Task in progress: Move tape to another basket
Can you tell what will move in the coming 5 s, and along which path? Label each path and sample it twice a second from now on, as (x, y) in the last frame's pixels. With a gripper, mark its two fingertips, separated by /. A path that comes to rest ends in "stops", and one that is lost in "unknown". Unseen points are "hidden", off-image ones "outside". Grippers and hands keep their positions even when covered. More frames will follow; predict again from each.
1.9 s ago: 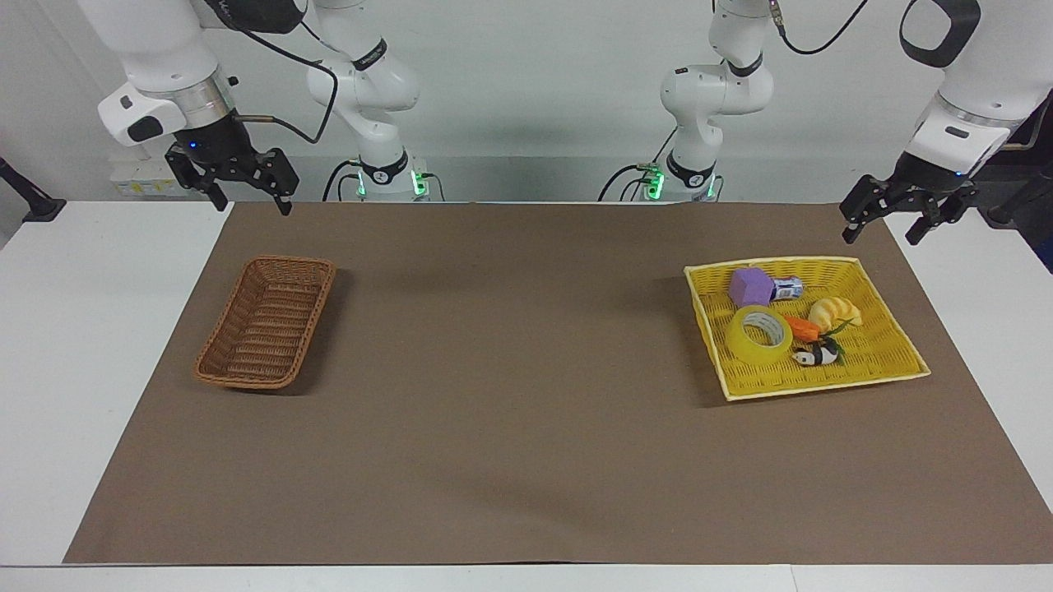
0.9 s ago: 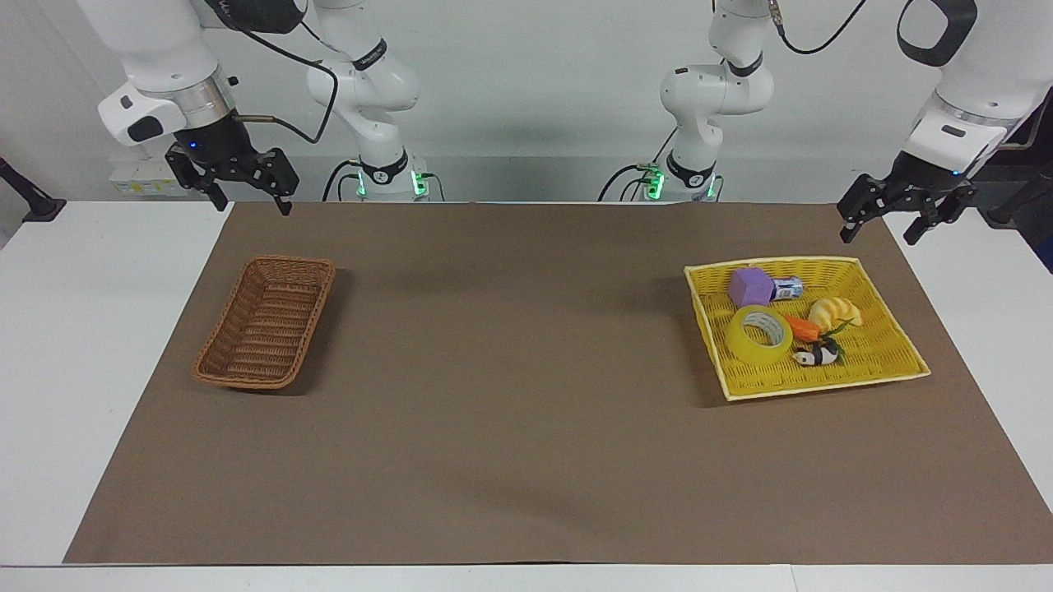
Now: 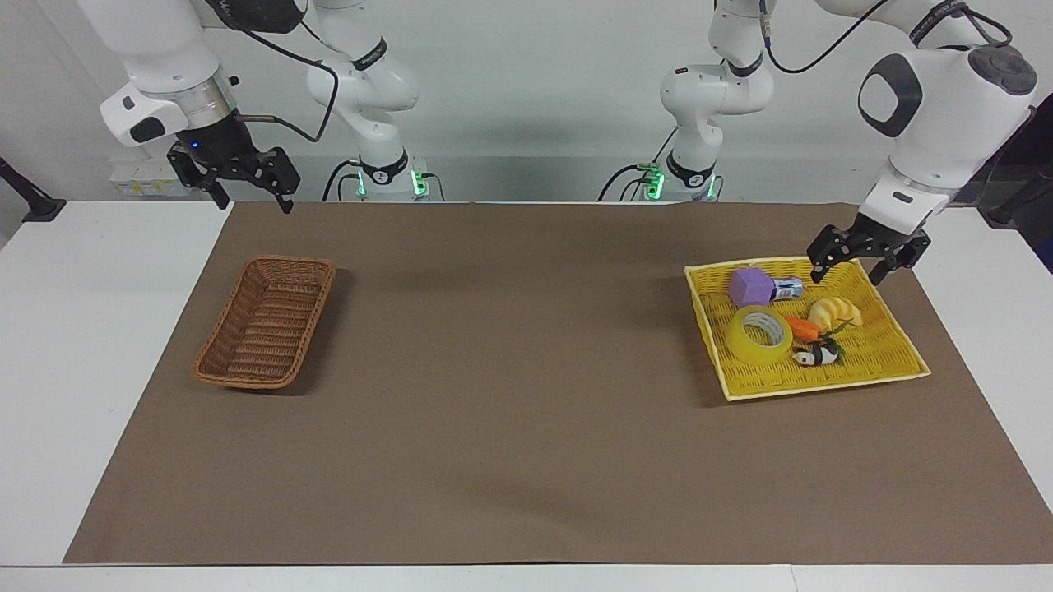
yellow tape roll: (758, 335) (758, 335) (758, 335) (758, 335) (755, 344) (762, 338) (702, 332) (631, 331) (581, 326) (551, 313) (546, 311)
robot's left gripper: (818, 280)/(873, 281) (793, 304)/(843, 305) (776, 331)/(822, 331) (767, 341)/(806, 342) (779, 344)/(789, 344) (791, 339)/(803, 340) (731, 335)/(742, 336) (649, 332)/(660, 333) (597, 326)/(608, 327) (569, 315)/(580, 316) (566, 314)/(576, 315)
robot's right gripper: (228, 205)/(286, 209) (234, 203)/(293, 206) (235, 203)/(295, 205) (261, 203)/(316, 198) (295, 195)/(346, 182) (313, 203)/(361, 191) (374, 239)/(413, 223) (451, 272)/(485, 253) (498, 292)/(528, 270) (520, 317)/(548, 300) (525, 321)/(548, 305)

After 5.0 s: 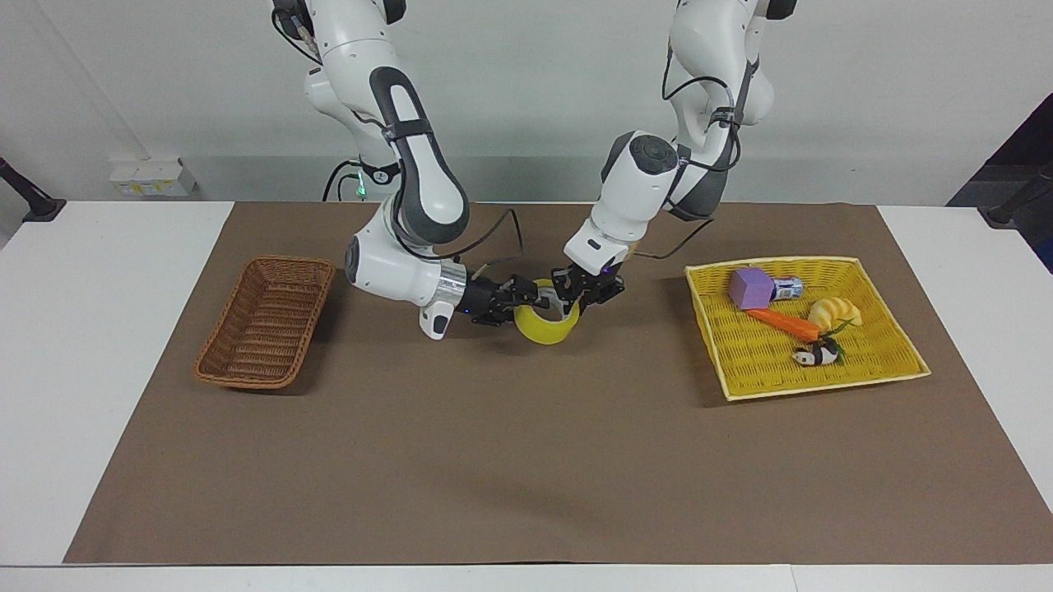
yellow tape roll: (546, 311) (544, 310) (542, 309) (534, 312) (509, 320) (460, 326) (408, 316) (369, 296) (330, 284) (283, 280) (267, 293)
robot's left gripper: (566, 314)/(576, 314) (563, 312)/(573, 313) (559, 312)/(582, 314) (575, 317)/(621, 320) (697, 318)/(749, 321) (773, 297)/(833, 301) (804, 267)/(867, 270) (829, 255)/(894, 258) (839, 253)/(903, 255) stops
robot's right gripper: (527, 321)/(548, 306) (537, 317)/(541, 314) (537, 317)/(537, 316) (531, 319)/(531, 319) (503, 329)/(503, 329) (451, 334)/(451, 334) (393, 331)/(393, 331) (365, 299)/(365, 299) (325, 286)/(325, 286) (265, 276)/(265, 276) (252, 297)/(252, 297)

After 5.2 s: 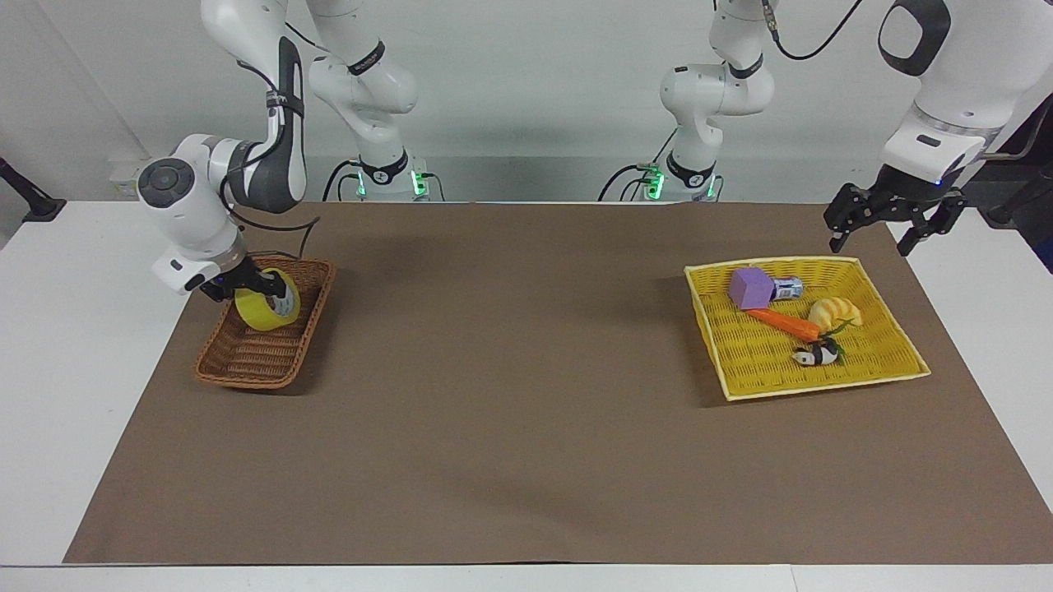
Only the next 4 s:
robot's right gripper: (256, 303)/(256, 303) (253, 310)/(257, 309) (234, 308)/(274, 306) (220, 309)/(270, 304) (205, 313)/(261, 308) (220, 311)/(277, 306) (242, 301)/(300, 298) (243, 299)/(301, 296) (259, 291)/(317, 289)

